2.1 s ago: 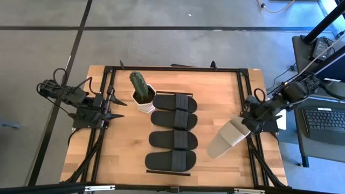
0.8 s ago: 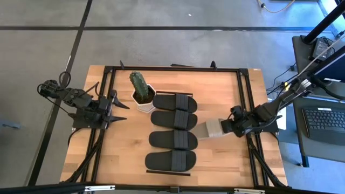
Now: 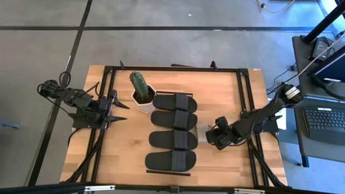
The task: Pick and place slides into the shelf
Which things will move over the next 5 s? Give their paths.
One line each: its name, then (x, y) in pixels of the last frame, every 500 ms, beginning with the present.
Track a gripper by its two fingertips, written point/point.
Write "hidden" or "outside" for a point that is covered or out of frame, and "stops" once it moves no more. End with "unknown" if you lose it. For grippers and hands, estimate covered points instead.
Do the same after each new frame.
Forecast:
beige slide sandal: (195, 133) (190, 135) (188, 136) (187, 139) (187, 140) (187, 141) (187, 142) (189, 142) (189, 142) (187, 142) (184, 142)
robot's right gripper: (214, 132)/(215, 132) (206, 135)/(207, 135) (204, 136)/(206, 135) (201, 139)/(202, 139) (201, 141)/(203, 141) (201, 143)/(204, 141) (202, 143)/(206, 140) (211, 139)/(216, 136) (207, 141)/(212, 138) (206, 141)/(210, 138) (201, 138)/(205, 135)

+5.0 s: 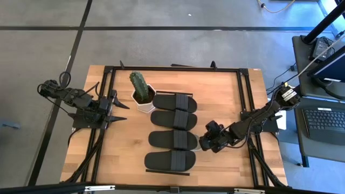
robot's right gripper: (201, 138)/(205, 135) (203, 138)/(207, 135) (201, 141)/(205, 137) (197, 142)/(201, 138) (195, 142)/(199, 139) (197, 144)/(200, 140) (201, 144)/(204, 141) (198, 144)/(201, 141) stops

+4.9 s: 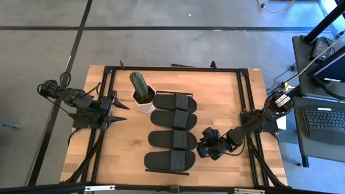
robot's left gripper: (130, 109)/(128, 119) (130, 109)/(128, 119) (130, 109)/(128, 119) (130, 109)/(128, 119) (130, 109)/(128, 119) (128, 103)/(126, 113) (125, 96)/(126, 105) (125, 93)/(127, 101) (128, 94)/(130, 102) (129, 87)/(132, 94) (129, 85)/(134, 91)
robot's right gripper: (196, 144)/(200, 140) (196, 144)/(200, 140) (195, 144)/(199, 141) (194, 143)/(197, 140) (200, 137)/(203, 133) (205, 118)/(208, 113) (195, 104)/(197, 98) (197, 97)/(198, 91) (208, 95)/(209, 90) (211, 95)/(212, 89) (212, 97)/(213, 92)

